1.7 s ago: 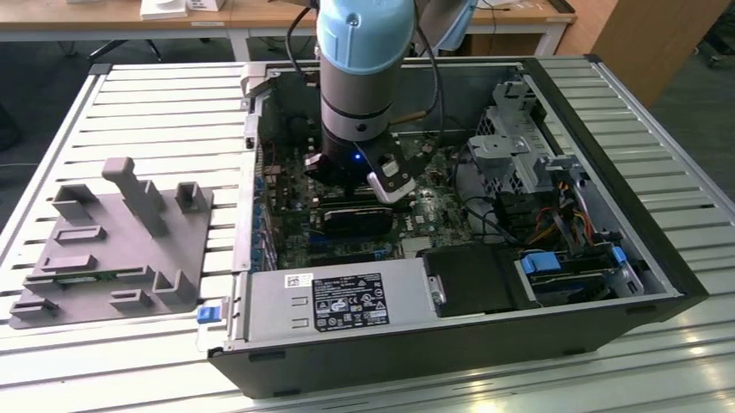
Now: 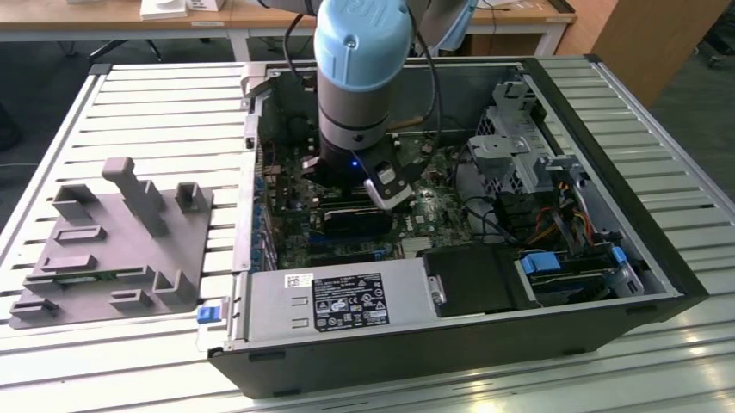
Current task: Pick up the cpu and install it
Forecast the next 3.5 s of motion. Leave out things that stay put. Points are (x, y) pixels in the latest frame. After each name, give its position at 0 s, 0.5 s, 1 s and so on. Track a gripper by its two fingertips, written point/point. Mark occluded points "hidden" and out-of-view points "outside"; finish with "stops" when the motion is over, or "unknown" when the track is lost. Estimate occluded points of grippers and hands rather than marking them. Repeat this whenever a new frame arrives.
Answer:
gripper: (347, 199)/(346, 199) (346, 198)/(346, 198) (344, 197)/(343, 197) (343, 196)/(343, 196) (343, 196)/(342, 196) (343, 193)/(342, 193) (342, 185)/(342, 185) (342, 178)/(342, 178)

